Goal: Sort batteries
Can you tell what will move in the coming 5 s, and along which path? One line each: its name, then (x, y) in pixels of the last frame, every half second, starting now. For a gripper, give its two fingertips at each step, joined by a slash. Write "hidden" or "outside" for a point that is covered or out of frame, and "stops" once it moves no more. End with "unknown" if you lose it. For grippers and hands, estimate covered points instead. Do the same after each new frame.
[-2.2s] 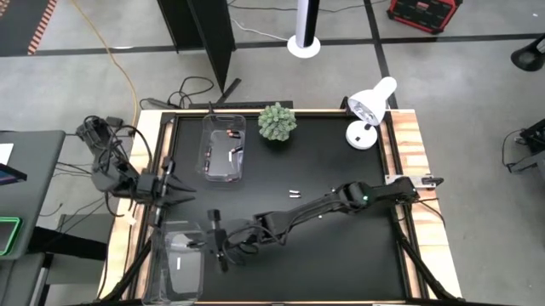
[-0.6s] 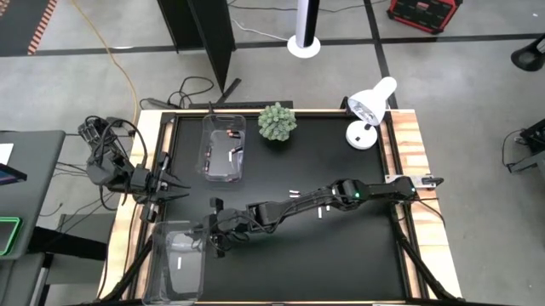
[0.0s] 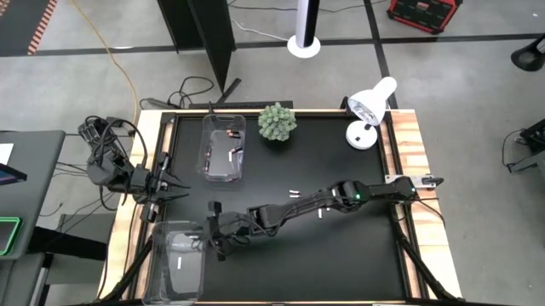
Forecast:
clear plastic container: (175, 263) (175, 263) (175, 263) (175, 263) (175, 263) (178, 262) (188, 256) (208, 244) (213, 234) (215, 230) (215, 229)
white battery: (179, 263) (179, 263) (179, 263) (179, 263) (179, 263) (182, 261) (192, 254) (214, 243) (215, 235) stops
white battery: (194, 237) (194, 237) (194, 237) (194, 237) (194, 237) (198, 235) (207, 236) (223, 242) (223, 259) (223, 264) (223, 264)
left gripper: (192, 187)/(190, 195) (193, 193)/(191, 200) (195, 206)/(190, 213) (191, 220)/(184, 227) (185, 227)/(177, 231) (185, 225)/(181, 229) (193, 220)/(190, 222) (209, 208)/(206, 211) (218, 200)/(215, 202) (221, 194)/(216, 198) (214, 191)/(209, 198)
right gripper: (190, 232)/(192, 241) (194, 237)/(195, 246) (201, 236)/(203, 246) (210, 230)/(212, 241) (215, 227)/(216, 237) (218, 228)/(218, 238) (221, 232)/(221, 242) (225, 237)/(225, 248) (229, 238)/(229, 249) (236, 236)/(236, 248) (246, 235)/(245, 246)

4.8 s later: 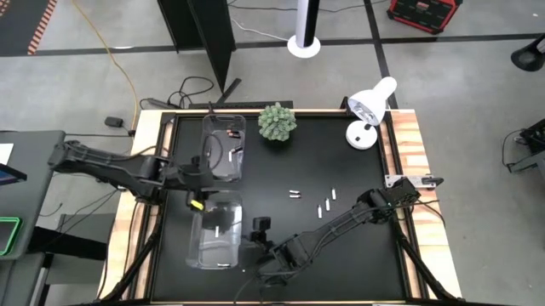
clear plastic container: (215, 229) (215, 229) (215, 229) (222, 229) (229, 229) (236, 230) (239, 230) (239, 229) (239, 221) (242, 214) (246, 223)
white battery: (217, 231) (217, 231) (217, 231) (223, 231) (231, 232) (237, 232) (240, 233) (240, 231) (241, 224) (243, 218) (250, 229)
white battery: (223, 264) (223, 264) (223, 264) (226, 264) (229, 264) (232, 264) (233, 264) (235, 262) (241, 252) hidden hidden
left gripper: (222, 190)/(215, 196) (203, 192)/(198, 201) (191, 211)/(186, 216) (198, 217)/(194, 221) (211, 220)/(207, 224) (220, 222)/(217, 225) (222, 221)/(219, 225) (221, 222)/(218, 226) (221, 220)/(218, 224) (224, 216)/(221, 219) (226, 216)/(222, 219)
right gripper: (242, 235)/(241, 247) (253, 235)/(250, 245) (261, 226)/(258, 236) (264, 223)/(260, 233) (264, 221)/(260, 231) (265, 224)/(260, 234) (265, 235)/(260, 242) (261, 236)/(259, 239) (259, 226)/(257, 229) (260, 219)/(258, 223) (267, 224)/(264, 228)

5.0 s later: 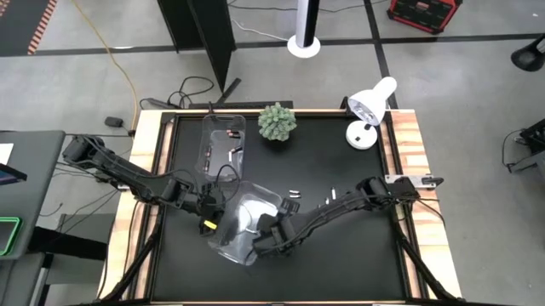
white battery: hidden hidden (267, 218) (268, 217) (268, 216) (266, 212) (265, 204) stops
right gripper: (267, 224)/(264, 228) (274, 215)/(271, 223) (292, 198)/(290, 207) (301, 195)/(299, 204) (288, 207)/(286, 216) (278, 203)/(277, 211) (276, 190)/(274, 198) (285, 194)/(285, 204) (296, 196)/(297, 206) stops

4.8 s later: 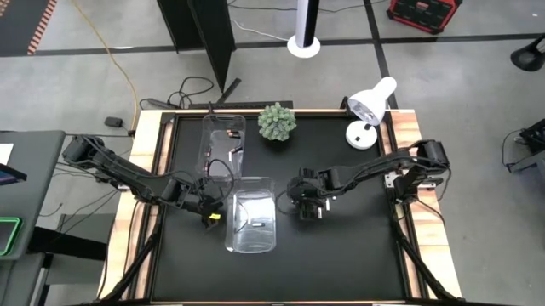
right gripper: (295, 194)/(296, 202) (295, 194)/(295, 201) (294, 194)/(295, 201) (294, 194)/(295, 201) (294, 194)/(295, 201) (295, 195)/(295, 201) (295, 195)/(295, 199) (289, 195)/(289, 199) (275, 199)/(275, 203) (262, 204)/(263, 208) (259, 211)/(259, 215)

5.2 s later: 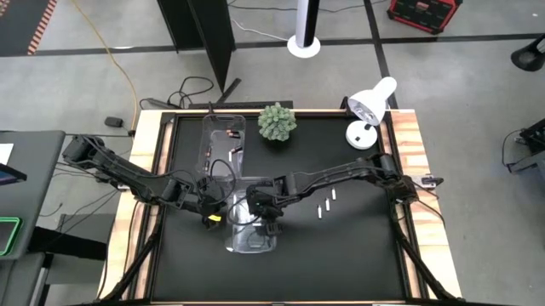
right gripper: (258, 210)/(259, 214) (258, 209)/(259, 215) (265, 204)/(267, 212) (278, 198)/(279, 206) (290, 191)/(291, 200) (295, 189)/(295, 197) (295, 189)/(295, 197) (295, 189)/(295, 195) (289, 191)/(290, 196) (276, 196)/(277, 200) (263, 201)/(264, 205)

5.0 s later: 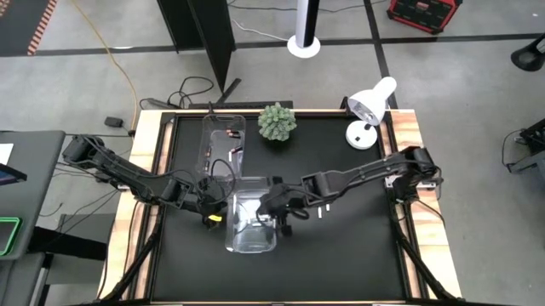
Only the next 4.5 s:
white battery: (257, 225) (257, 225) (257, 225) (257, 225) (254, 232) (251, 239) stops
right gripper: (263, 201)/(264, 205) (259, 206)/(260, 210) (259, 207)/(260, 212) (258, 206)/(260, 213) (273, 202)/(275, 210) (290, 199)/(293, 207) (303, 205)/(308, 209) (315, 210)/(324, 212) stops

